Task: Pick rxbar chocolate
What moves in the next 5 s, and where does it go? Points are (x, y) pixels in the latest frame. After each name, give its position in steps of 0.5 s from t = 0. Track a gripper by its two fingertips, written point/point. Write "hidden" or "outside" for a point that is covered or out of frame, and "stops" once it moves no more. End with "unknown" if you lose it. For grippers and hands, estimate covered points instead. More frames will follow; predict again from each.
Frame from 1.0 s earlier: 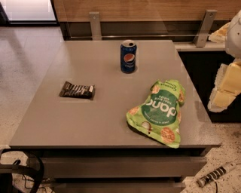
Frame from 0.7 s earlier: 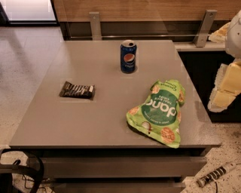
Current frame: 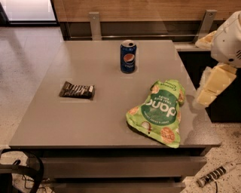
robot gripper: (195, 106)/(196, 44) (159, 102)/(165, 50) (132, 104)/(140, 56) (112, 106)/(122, 59) (101, 101)/(111, 58) (92, 103)/(104, 62) (86, 106)/(99, 66) (82, 110)/(94, 72) (80, 110)/(88, 77) (78, 102)/(83, 85) (77, 100)/(81, 87)

